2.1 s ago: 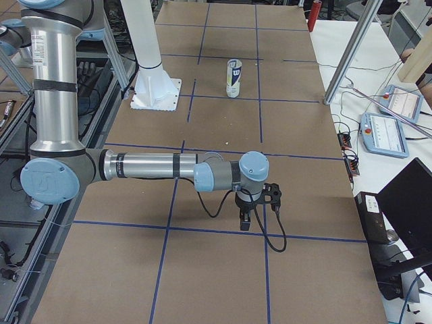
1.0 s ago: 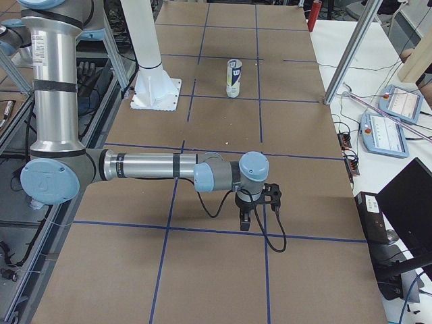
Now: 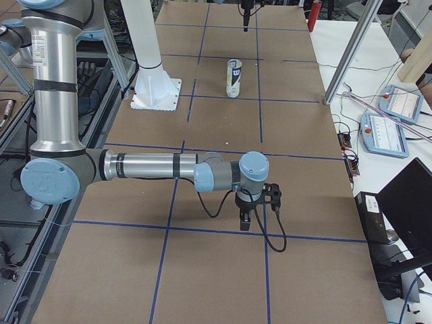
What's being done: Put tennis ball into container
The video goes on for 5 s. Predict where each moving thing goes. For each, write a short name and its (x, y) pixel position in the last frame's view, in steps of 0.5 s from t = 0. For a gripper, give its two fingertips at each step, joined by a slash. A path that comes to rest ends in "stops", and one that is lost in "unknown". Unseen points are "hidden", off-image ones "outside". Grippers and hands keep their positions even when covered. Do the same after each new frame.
yellow tennis ball: hidden hidden hidden hidden hidden hidden hidden hidden (242, 41) (240, 45) (238, 50)
robot's left gripper: (245, 26)/(244, 33) (236, 46)/(236, 53) (233, 59)/(233, 66) (232, 64)/(232, 72) (234, 66)/(234, 74) (234, 67)/(234, 74) (234, 69)/(234, 74) (238, 52)/(238, 57) (242, 26)/(243, 32) (237, 30)/(239, 35) (233, 48)/(236, 53)

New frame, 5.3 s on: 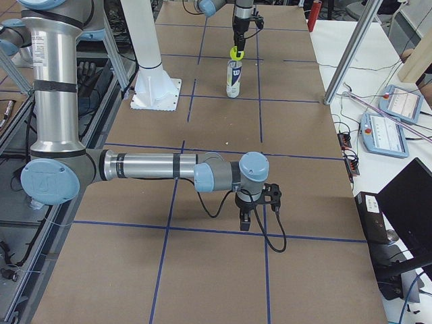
yellow tennis ball: (237, 53) (236, 55) (236, 59) (235, 63) (234, 67) stops
robot's left gripper: (234, 53)/(237, 58) (234, 55)/(236, 60) (234, 53)/(236, 60) (232, 47)/(234, 54) (245, 29)/(246, 36) (262, 2)/(259, 9) outside outside outside stops

